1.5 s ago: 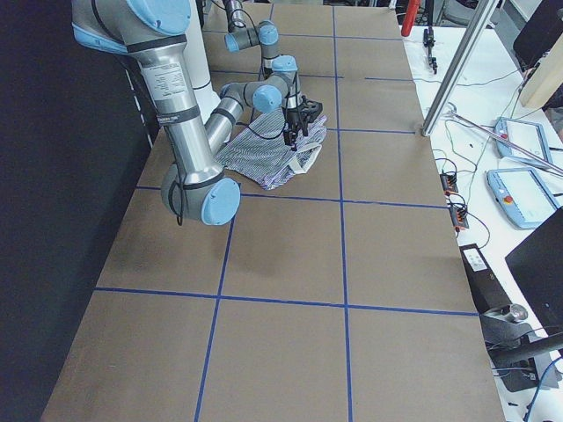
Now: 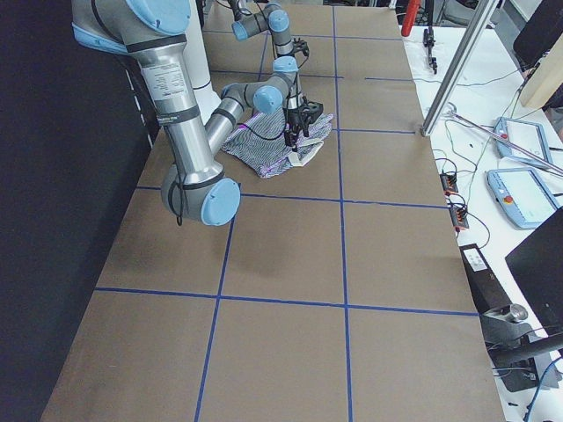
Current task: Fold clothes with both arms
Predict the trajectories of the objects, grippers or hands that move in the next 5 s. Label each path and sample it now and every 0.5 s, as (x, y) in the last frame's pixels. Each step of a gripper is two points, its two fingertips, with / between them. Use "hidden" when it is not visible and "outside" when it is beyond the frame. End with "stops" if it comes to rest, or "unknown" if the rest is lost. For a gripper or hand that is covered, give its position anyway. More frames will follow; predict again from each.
striped shirt with white collar: (274, 139) (286, 132) (299, 125) (312, 119) (324, 114) stops
robot's left gripper: (292, 87)/(292, 87) (312, 86)/(312, 86) (332, 89)/(332, 89) (357, 86)/(357, 86) (370, 87)/(370, 87) (367, 78)/(368, 81) (361, 73)/(362, 76) stops
robot's right gripper: (306, 138)/(296, 152) (306, 133)/(296, 148) (304, 131)/(295, 146) (304, 130)/(294, 145) (306, 125)/(297, 141) (306, 121)/(299, 136) (300, 115)/(294, 130) (291, 116)/(288, 129) (283, 118)/(282, 129) (280, 120)/(279, 131) (280, 127)/(281, 138)

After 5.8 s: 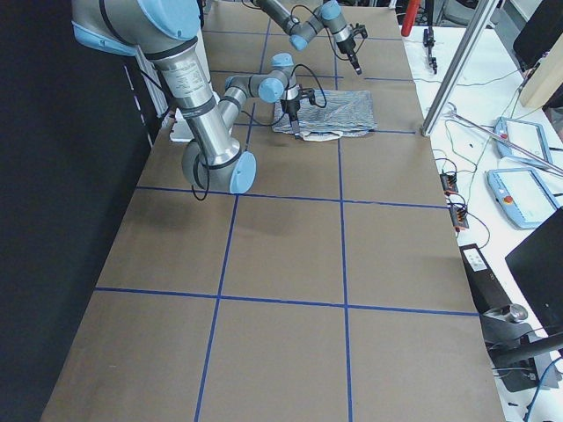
robot's right gripper: (295, 128)/(297, 139) (305, 116)/(308, 125) (305, 122)/(307, 130) (307, 132)/(311, 140) (320, 141)/(325, 150) (333, 128)/(338, 137) (344, 118)/(348, 128) (345, 128)/(349, 137) (359, 139)/(365, 148) (340, 124)/(341, 137) (307, 119)/(301, 131)

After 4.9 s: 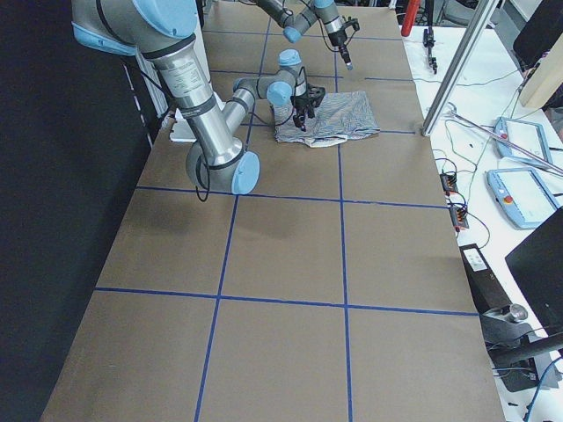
striped shirt with white collar: (324, 118) (324, 118) (324, 118) (324, 118) (324, 118) (324, 118) (319, 119) (314, 121) stops
robot's left gripper: (349, 68)/(351, 71) (349, 68)/(350, 71) (349, 69)/(350, 71) (349, 69)/(350, 72) (349, 69)/(350, 72) (349, 69)/(350, 71) (342, 69)/(344, 71) (307, 75)/(310, 76) (280, 82)/(283, 83) (265, 90)/(268, 92) (256, 92)/(260, 95)
robot's right gripper: (310, 118)/(304, 131) (292, 127)/(283, 137) (287, 130)/(279, 139) (286, 133)/(278, 142) (283, 136)/(280, 140) (281, 136)/(280, 136) (281, 133)/(280, 134) (268, 133)/(267, 134) (262, 132)/(261, 133) stops

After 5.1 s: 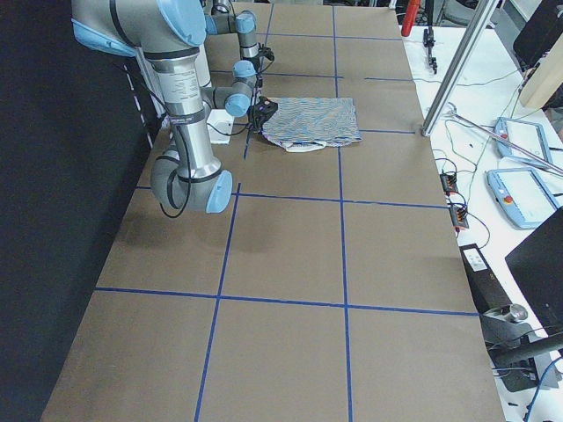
striped shirt with white collar: (310, 122) (310, 122) (310, 122) (308, 123) (307, 123) (307, 124) (310, 125) (317, 124) (325, 123) (328, 124) (331, 124)
robot's left gripper: (256, 93)/(259, 96) (255, 96)/(258, 100) (255, 98)/(258, 101) (255, 100)/(257, 102) (256, 101)/(256, 101) (255, 94)/(255, 94) (279, 84)/(279, 84) (310, 82)/(310, 82) (332, 90)/(332, 90) (345, 94)/(347, 96) (344, 88)/(345, 90)
robot's right gripper: (261, 133)/(260, 134) (261, 133)/(260, 133) (261, 132)/(260, 133) (261, 133)/(260, 133) (261, 132)/(260, 133) (256, 125)/(256, 125) (280, 117)/(279, 118) (320, 118)/(319, 119) (343, 124)/(343, 125) (357, 124)/(354, 127) (371, 112)/(362, 125)

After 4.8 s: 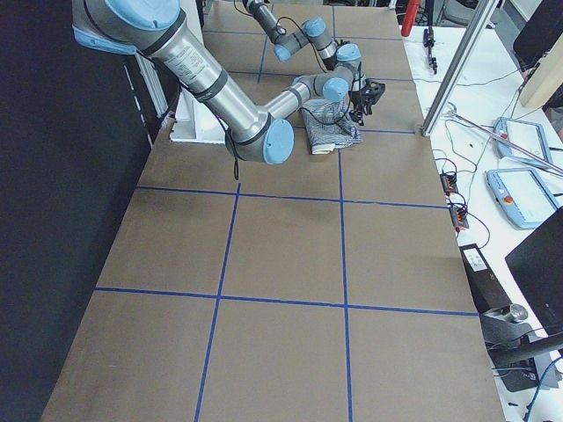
robot's left gripper: (345, 89)/(347, 92) (340, 97)/(340, 97) (340, 111)/(340, 111) (360, 99)/(360, 99) (370, 83)/(370, 83) (371, 76)/(371, 76) (369, 75)/(369, 75) (369, 75)/(369, 75) (367, 72)/(367, 72) (367, 52)/(367, 52) (363, 19)/(363, 19)
robot's right gripper: (369, 115)/(361, 126) (370, 110)/(360, 125) (364, 116)/(354, 131) (360, 119)/(349, 134) (344, 117)/(336, 128) (335, 121)/(335, 121) (340, 124)/(340, 124) (358, 125)/(358, 125) (384, 120)/(384, 120) (396, 153)/(396, 153) (402, 207)/(402, 207)

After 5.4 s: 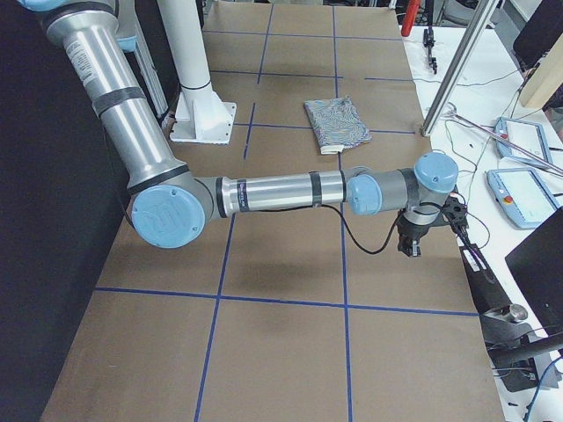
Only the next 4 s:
robot's left gripper: outside outside outside outside outside outside (317, 1)/(316, 6) stops
robot's right gripper: (401, 246)/(401, 246) (376, 268)/(378, 276) (364, 264)/(368, 292) (356, 266)/(360, 297) (352, 267)/(355, 297) stops

